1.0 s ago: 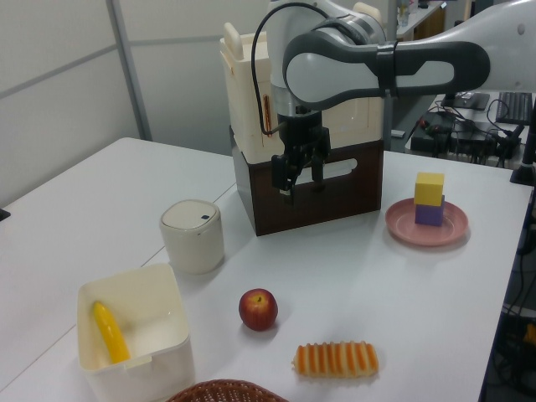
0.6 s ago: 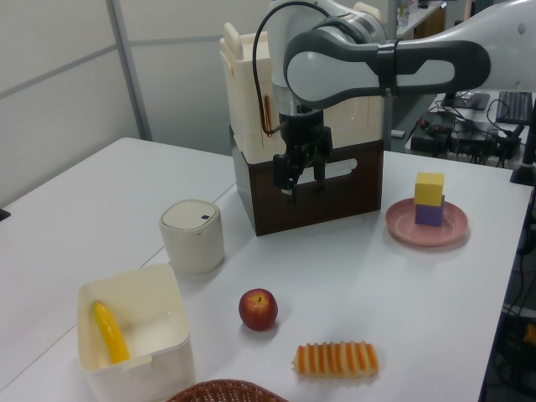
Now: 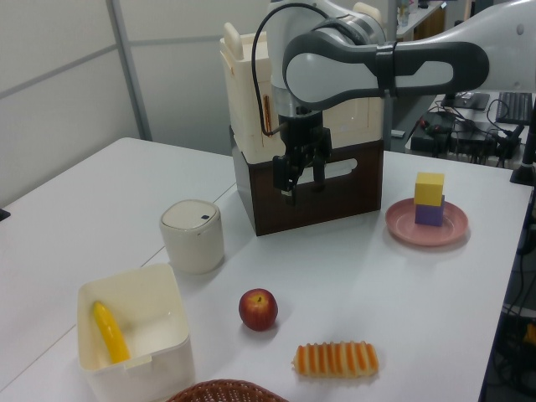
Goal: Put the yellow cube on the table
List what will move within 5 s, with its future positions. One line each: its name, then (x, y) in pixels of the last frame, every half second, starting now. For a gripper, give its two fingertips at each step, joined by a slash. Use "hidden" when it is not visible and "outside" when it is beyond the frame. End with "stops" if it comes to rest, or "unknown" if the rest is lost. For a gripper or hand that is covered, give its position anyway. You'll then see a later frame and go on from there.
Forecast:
gripper: (319, 182)/(293, 204) (318, 183)/(292, 205) (318, 193)/(293, 215) (338, 218)/(317, 243) (340, 235)/(321, 261) (356, 206)/(336, 229) (396, 162)/(380, 181) (428, 157)/(418, 175) (436, 158)/(429, 176) (434, 177)/(428, 194) (431, 182)/(427, 193)

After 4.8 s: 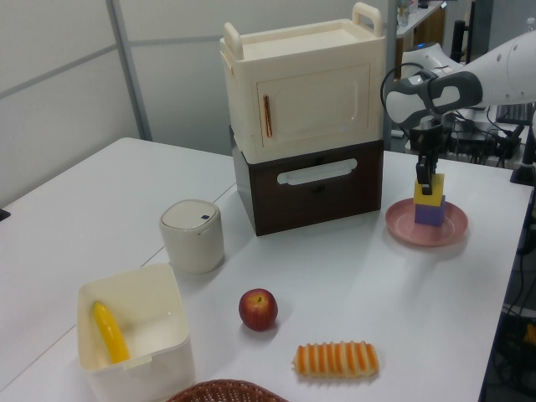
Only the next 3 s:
yellow cube: (429, 190) (420, 186) (377, 195) (334, 223) (310, 265) (302, 285) (301, 286)
gripper: (433, 183)/(428, 194) (424, 179)/(421, 190) (387, 184)/(382, 195) (344, 210)/(336, 222) (310, 243)/(298, 258) (308, 236)/(290, 259) (298, 211)/(274, 236)

